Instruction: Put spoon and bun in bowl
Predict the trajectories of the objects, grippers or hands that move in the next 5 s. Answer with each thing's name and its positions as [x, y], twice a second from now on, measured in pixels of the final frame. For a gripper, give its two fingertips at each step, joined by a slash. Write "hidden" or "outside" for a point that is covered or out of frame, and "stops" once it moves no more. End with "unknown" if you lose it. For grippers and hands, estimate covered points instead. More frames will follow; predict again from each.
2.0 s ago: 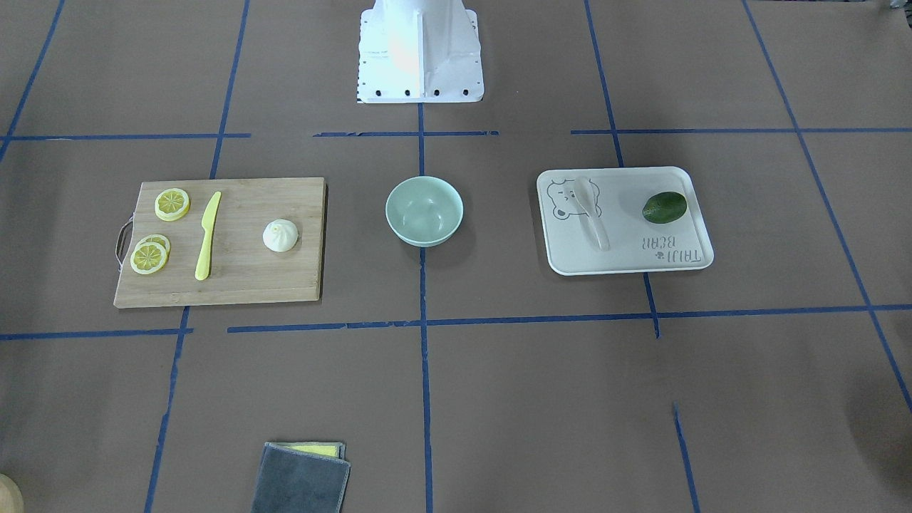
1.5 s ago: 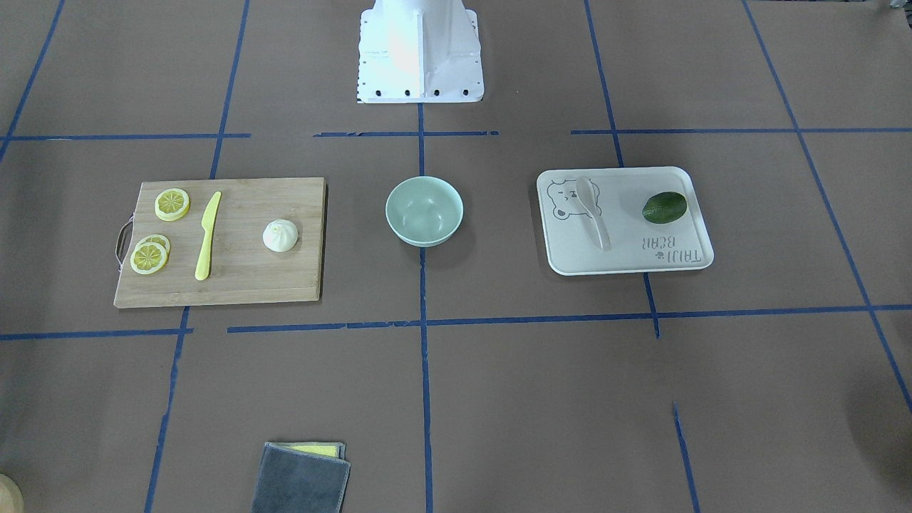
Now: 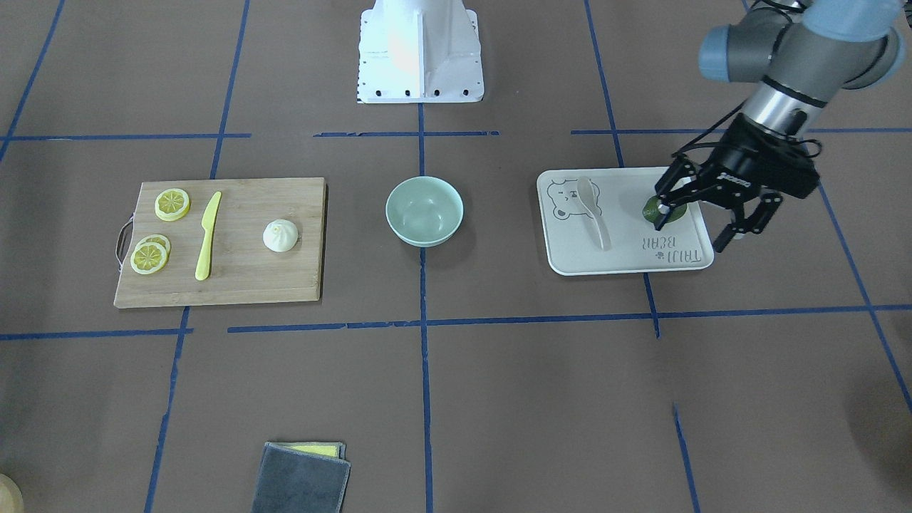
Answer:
white spoon: [591, 209] [591, 209] [591, 209] [591, 209] [591, 209] [567, 209] [529, 209] [476, 217] [451, 220] [440, 222] [437, 222]
robot's left gripper: [715, 251]/[659, 230] [637, 231]/[591, 227] [617, 232]/[585, 237] [610, 230]/[580, 235] [599, 233]/[590, 235] [589, 229]/[581, 230] [541, 230]/[533, 232] [484, 236]/[477, 240] [460, 229]/[452, 233] [469, 218]/[440, 228] [528, 202]/[473, 198]

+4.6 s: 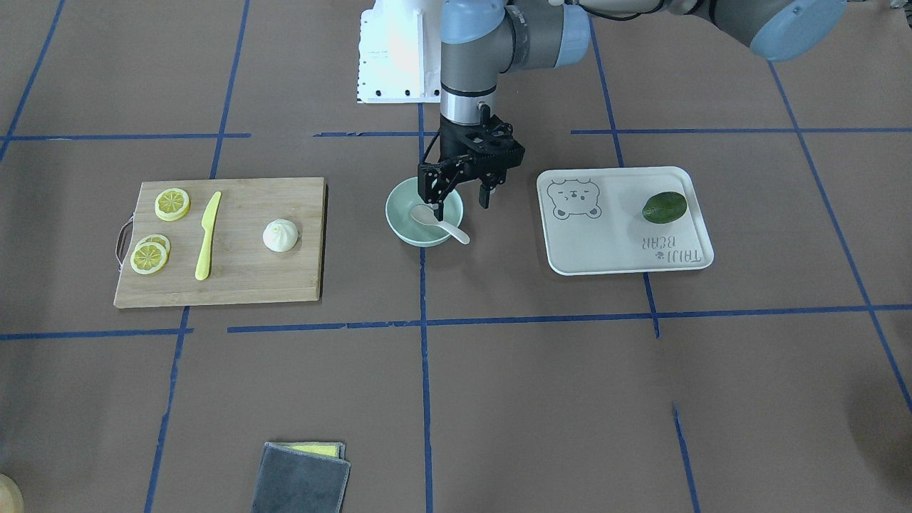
round white bun: [281, 235] [281, 235] [281, 235] [281, 235] [281, 235] [281, 235] [281, 235] [281, 235] [305, 227] [343, 214] [381, 201]
robot's left gripper: [478, 210]/[440, 220] [562, 212]/[504, 203] [826, 259]/[752, 235] outside outside outside stops
robot's right gripper: outside outside outside outside [163, 238]/[95, 264] [275, 216]/[216, 229] [297, 227]/[246, 236] [305, 239]/[264, 248] [297, 241]/[268, 246] [299, 240]/[293, 241] [381, 210]/[376, 210]

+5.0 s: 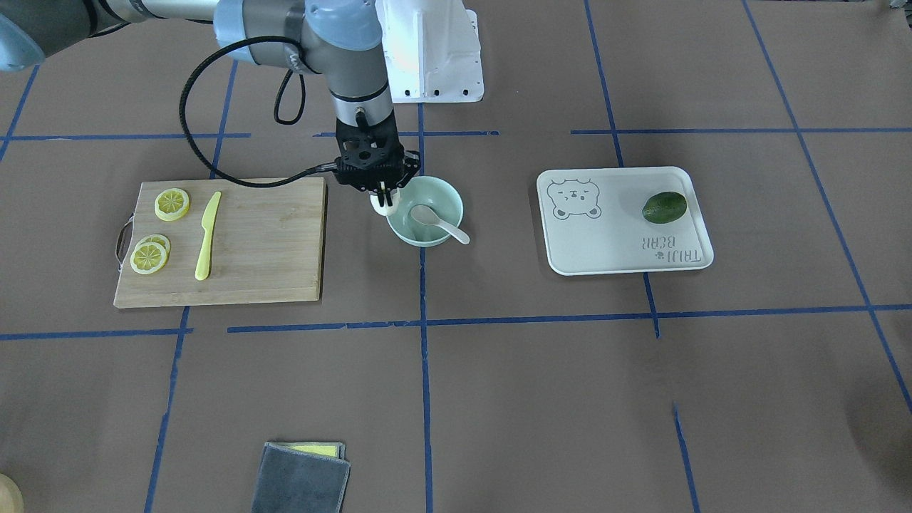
round white bun: [385, 200] [419, 198] stops
robot's right gripper: [388, 207]/[384, 207] [426, 204]/[422, 204] [430, 213]/[408, 213] [409, 227]/[354, 232] [153, 295]/[77, 315] outside outside outside stops

